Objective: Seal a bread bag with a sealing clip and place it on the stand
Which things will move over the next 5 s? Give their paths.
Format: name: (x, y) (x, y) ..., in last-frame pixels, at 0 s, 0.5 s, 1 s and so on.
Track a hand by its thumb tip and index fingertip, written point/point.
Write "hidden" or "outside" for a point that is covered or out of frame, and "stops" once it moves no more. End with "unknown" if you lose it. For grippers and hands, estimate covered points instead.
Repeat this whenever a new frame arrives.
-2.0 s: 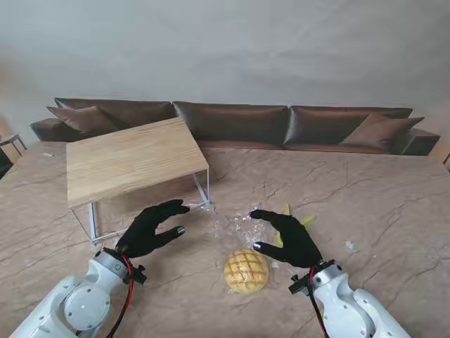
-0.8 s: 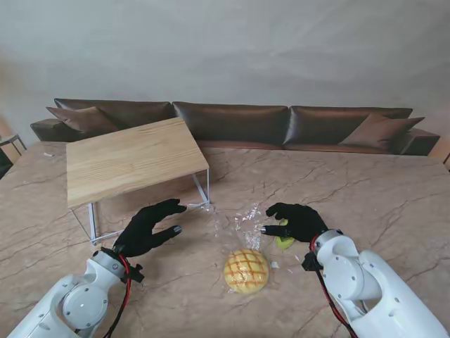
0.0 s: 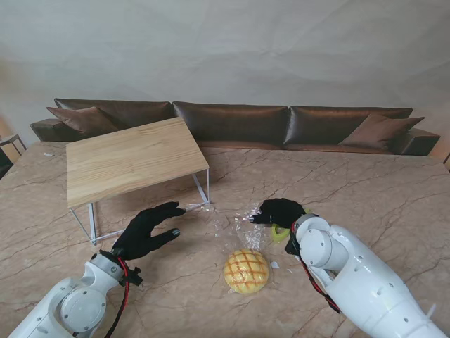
bread in clear plastic bag: (243, 256) (243, 253) (243, 249) (242, 247) (241, 249) (239, 251) (238, 250) (233, 250) (231, 251) (230, 251) (230, 258)
left black robot hand: (179, 232)/(185, 211) (179, 232)/(185, 211) (181, 233)/(186, 212) (190, 238)/(191, 209) (208, 242)/(206, 212) (220, 239)/(223, 223) (224, 235)/(225, 227) (220, 229)/(221, 222) (216, 229)/(218, 222) (205, 225)/(214, 215) (204, 219)/(213, 211)
right black robot hand: (250, 219)/(257, 213) (253, 222)/(256, 214) (257, 219)/(257, 211) (257, 218)/(256, 211) (254, 221)/(253, 214) (250, 223)/(250, 216) (251, 223)/(251, 216) (245, 229)/(243, 201) (237, 222)/(234, 211) (243, 221)/(238, 219) (247, 235)/(237, 232)

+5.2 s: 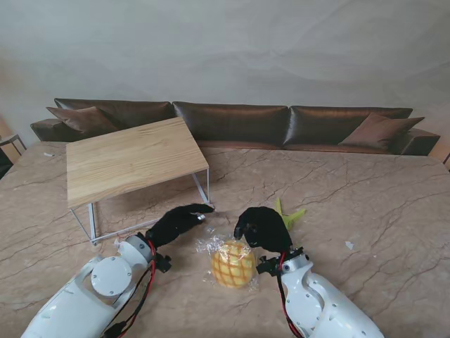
bread in clear plastic bag: (230, 261) (229, 260) (227, 257) (222, 254) (219, 253) (218, 250) stops
green sealing clip: (283, 222) (283, 222) (283, 222) (283, 222) (283, 222) (283, 222) (283, 222) (283, 222) (284, 222) (286, 225) (289, 230)
left black robot hand: (203, 217)/(213, 209) (217, 237)/(223, 222) (217, 237)/(219, 226) (212, 232)/(214, 224) (209, 234)/(212, 227) (206, 232)/(209, 225) stops
right black robot hand: (249, 239)/(236, 236) (249, 243)/(236, 239) (251, 250)/(241, 242) (249, 257)/(243, 238) (232, 239)/(226, 217) (246, 231)/(240, 220) (279, 226)/(265, 215) (299, 233)/(277, 211) (295, 236)/(273, 215) (291, 234)/(273, 218) (292, 239)/(279, 218)

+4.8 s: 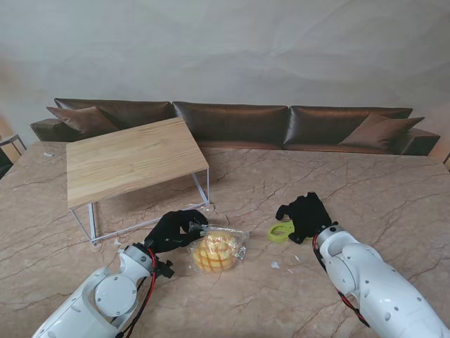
green sealing clip: (289, 229) (290, 232) (291, 234) (290, 232) (287, 229) (287, 226) (287, 227) (283, 220) (276, 223) (276, 223) (277, 227)
right black robot hand: (290, 237)/(278, 217) (296, 244)/(282, 220) (300, 250)/(286, 222) (299, 248)/(284, 221) (295, 238)/(280, 219) (291, 233)/(283, 220) (285, 237)/(283, 220) (284, 230)/(278, 214) (279, 233)/(276, 214) (279, 233)/(277, 214) (282, 236)/(281, 218)

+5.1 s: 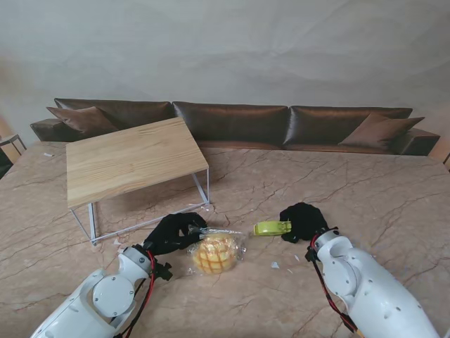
bread in clear plastic bag: (216, 252) (217, 251) (218, 250) (218, 251) (218, 252) (217, 252) (216, 254) (215, 254) (213, 252) (213, 241) (214, 225)
green sealing clip: (277, 227) (270, 211) (248, 214) (240, 222) (236, 227) (234, 229) (233, 230) (235, 227) (237, 222) (238, 211) (239, 194)
left black robot hand: (203, 236)/(206, 228) (206, 234)/(209, 225) (208, 232)/(212, 225) (210, 233)/(212, 225) (210, 233)/(213, 226) (209, 234)/(212, 227) (209, 234)/(212, 227) (207, 234)/(211, 226) (206, 231)/(209, 223) (206, 222)/(209, 214) (207, 207)/(209, 198)
right black robot hand: (283, 237)/(282, 218) (278, 218)/(276, 199) (262, 220)/(251, 197) (256, 227)/(241, 203) (252, 229)/(235, 207) (250, 233)/(234, 208) (247, 238)/(227, 210) (246, 242)/(226, 209) (261, 241)/(253, 202) (273, 239)/(272, 200) (277, 239)/(278, 205)

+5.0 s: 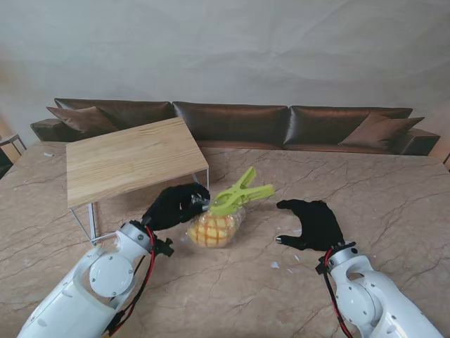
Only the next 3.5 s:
bread in clear plastic bag: (214, 225) (192, 174) (162, 142) (153, 148) stops
green sealing clip: (239, 194) (215, 137) (173, 107) (152, 120) stops
left black robot hand: (207, 207)/(209, 198) (183, 153)/(184, 144) (149, 120)/(148, 109) (133, 137)/(133, 128) (132, 134)/(122, 115) (167, 179)/(167, 150) (190, 218)/(192, 186) (197, 230)/(198, 199)
right black robot hand: (277, 239)/(278, 205) (280, 238)/(281, 204) (278, 237)/(277, 204) (273, 238)/(271, 206) (272, 236)/(270, 204) (272, 232)/(272, 201) (267, 237)/(267, 201) (264, 241)/(261, 206)

